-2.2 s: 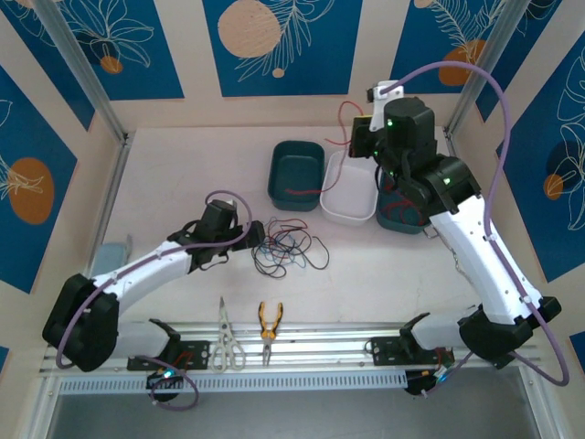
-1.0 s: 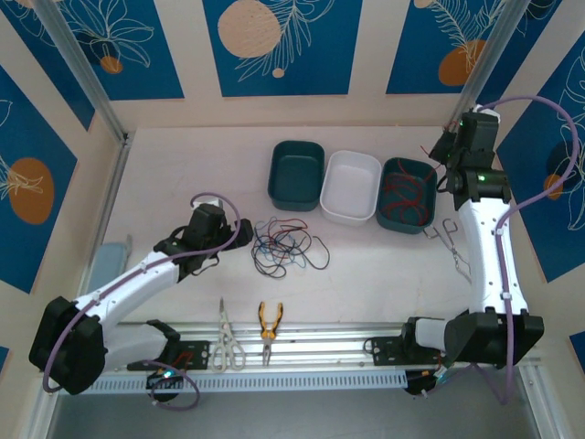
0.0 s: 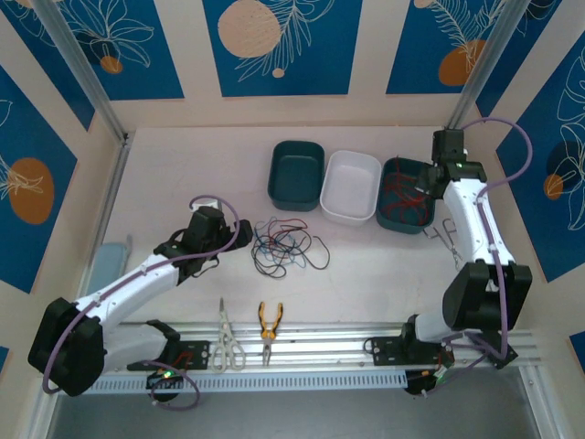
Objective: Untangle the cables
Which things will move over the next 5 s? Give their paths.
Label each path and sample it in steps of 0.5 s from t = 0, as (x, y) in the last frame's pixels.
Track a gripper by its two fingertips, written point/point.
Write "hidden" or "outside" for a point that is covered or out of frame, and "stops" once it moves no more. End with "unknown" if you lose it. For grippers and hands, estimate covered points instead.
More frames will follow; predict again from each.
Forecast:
robot's left gripper: (214, 236)/(244, 228) (214, 236)/(244, 228) (215, 237)/(245, 229) (218, 238)/(247, 230) (218, 237)/(247, 230) (217, 239)/(247, 231) (217, 239)/(247, 231) (217, 239)/(247, 231) (218, 239)/(247, 232) (228, 241)/(256, 234) (248, 245)/(265, 240)
robot's right gripper: (435, 187)/(436, 187) (431, 187)/(431, 187) (459, 182)/(459, 182) (439, 184)/(439, 184) (411, 185)/(411, 185) (391, 192)/(391, 192) (402, 193)/(408, 193) (400, 182)/(417, 185) (390, 177)/(405, 181) (322, 198)/(337, 199) (304, 218)/(319, 219)

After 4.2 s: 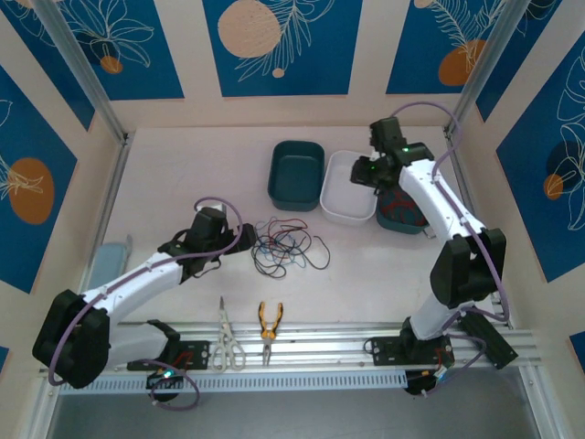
robot's left gripper: (219, 240)/(248, 232) (237, 243)/(260, 237) (251, 246)/(262, 243) (250, 249)/(257, 248) (250, 249)/(257, 248) (250, 249)/(257, 248) (247, 250)/(254, 249) stops
robot's right gripper: (359, 178)/(375, 181) (313, 210)/(327, 212) (304, 219)/(318, 220) (305, 225)/(318, 227) (296, 225)/(308, 226) (299, 229)/(308, 231) (303, 233)/(310, 234) (301, 232)/(312, 232) (287, 218)/(298, 219) (278, 209)/(289, 210) (278, 211)/(289, 211)

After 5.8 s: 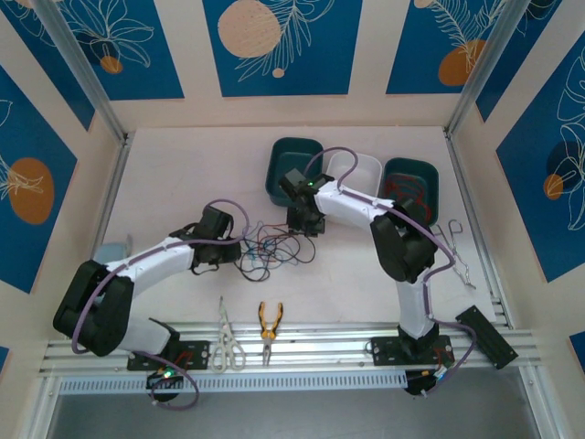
red cable: (278, 240) (261, 253) (262, 254) (262, 254) (264, 254) (264, 253) (264, 252) (265, 252) (265, 252) (265, 252) (268, 247)
blue cable: (266, 245) (243, 262) (245, 259) stops
blue cable: (260, 247) (239, 262) (240, 259) stops
black cable: (280, 251) (259, 271) stops
black cable: (262, 255) (241, 267) (241, 265) stops
robot's left gripper: (224, 253)/(235, 252) (215, 243)/(240, 236) (205, 242)/(234, 230) (198, 264)/(225, 248) (198, 264)/(226, 248) (204, 266)/(229, 252) (216, 262)/(241, 251) (219, 257)/(244, 247) (216, 258)/(242, 247) (215, 256)/(241, 246) (213, 261)/(238, 250)
robot's right gripper: (297, 233)/(307, 234) (282, 265)/(289, 264) (287, 242)/(296, 240) (274, 247)/(282, 242) (276, 249)/(284, 244) (282, 245)/(282, 245) (281, 242)/(287, 238) (279, 240)/(286, 237) (272, 243)/(279, 239) (273, 239)/(275, 237) (281, 229)/(281, 229)

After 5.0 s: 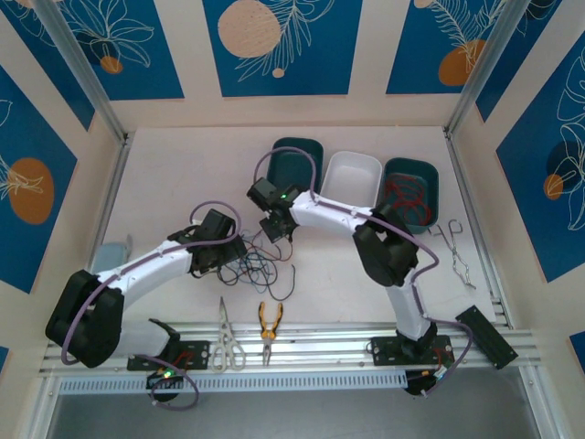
red cable: (268, 247) (278, 225) (282, 220) (284, 208) (288, 198) (326, 168) (400, 161) (420, 167) (408, 184) (408, 190) (408, 194)
blue cable: (247, 257) (261, 244) (267, 241) stops
blue cable: (242, 258) (258, 246) (263, 242) stops
black cable: (261, 272) (277, 256) (283, 252) stops
black cable: (245, 262) (261, 248) (268, 242) stops
robot's left gripper: (213, 261)/(238, 250) (216, 259)/(239, 249) (221, 253)/(242, 243) (222, 246)/(245, 235) (218, 243)/(246, 230) (202, 236)/(233, 223) (204, 222)/(237, 215) (215, 214)/(247, 209) (219, 213)/(250, 208) (221, 213)/(252, 208) (235, 207)/(264, 203)
robot's right gripper: (281, 228)/(281, 228) (292, 206)/(292, 205) (294, 203)/(294, 203) (295, 193)/(295, 193) (301, 179)/(301, 179) (346, 150)/(346, 150) (418, 137)/(418, 137) (446, 146)/(446, 146) (427, 177)/(427, 177) (428, 194)/(428, 194) (420, 189)/(430, 192)

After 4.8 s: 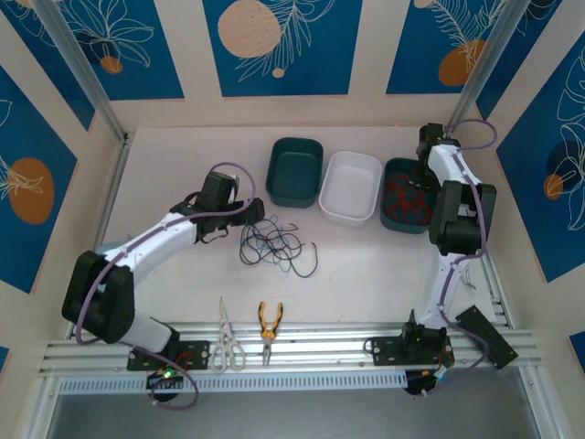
robot's left gripper: (227, 214)/(257, 209) (246, 199)/(271, 196) (256, 193)/(277, 192) (264, 184)/(280, 184) (268, 187)/(277, 188) (266, 191)/(273, 193) (267, 192)/(279, 193) (263, 192)/(282, 192) (231, 188)/(260, 183) (214, 237)/(239, 229) (224, 240)/(245, 231)
robot's right gripper: (426, 190)/(428, 191) (418, 187)/(431, 191) (412, 172)/(428, 178) (394, 181)/(411, 186) (387, 185)/(402, 191) (377, 185)/(395, 192) (370, 186)/(387, 193) (369, 184)/(387, 191) (355, 177)/(377, 181) (289, 229)/(306, 228) (278, 241)/(292, 240)

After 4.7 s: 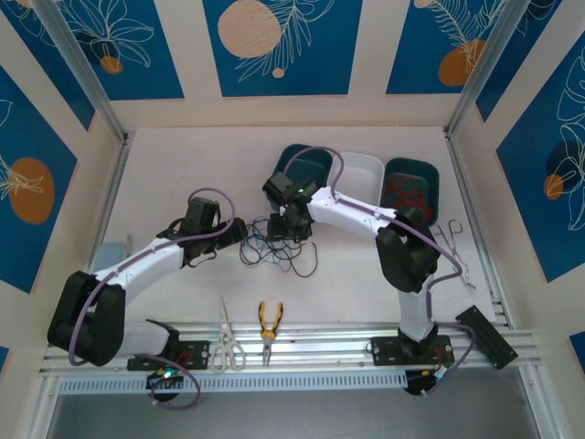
blue cable: (267, 241) (266, 242) (265, 242) (265, 236) (265, 223) (276, 200) (295, 176) (309, 161) (311, 159) (310, 156) (312, 154)
blue cable: (263, 242) (262, 243) (261, 243) (259, 242) (256, 239) (253, 236) (255, 235) (266, 236) (271, 237) (271, 238) (269, 243)
black cable: (283, 252) (282, 254) (281, 255) (280, 254) (278, 253) (277, 251) (281, 253) (292, 255) (296, 257) (298, 259) (295, 264)
black cable: (268, 242) (267, 243) (266, 243) (264, 242) (262, 240) (261, 236) (264, 231) (277, 233) (282, 234) (283, 236) (282, 240)
robot's left gripper: (219, 239)/(241, 230) (228, 242)/(247, 233) (236, 239)/(246, 235) (239, 238)/(242, 237) (237, 239)/(239, 238) (233, 242)/(237, 240) (231, 241)/(237, 239) (231, 242)/(237, 239) (225, 237)/(247, 229) (250, 216)/(278, 215) (259, 234)/(285, 235)
robot's right gripper: (277, 238)/(293, 237) (279, 244)/(290, 244) (278, 238)/(278, 238) (268, 223)/(269, 223) (268, 192)/(268, 192) (291, 136)/(291, 136) (332, 87)/(332, 87) (350, 58)/(350, 58) (343, 62)/(343, 62) (344, 60)/(344, 60) (338, 67)/(338, 67)

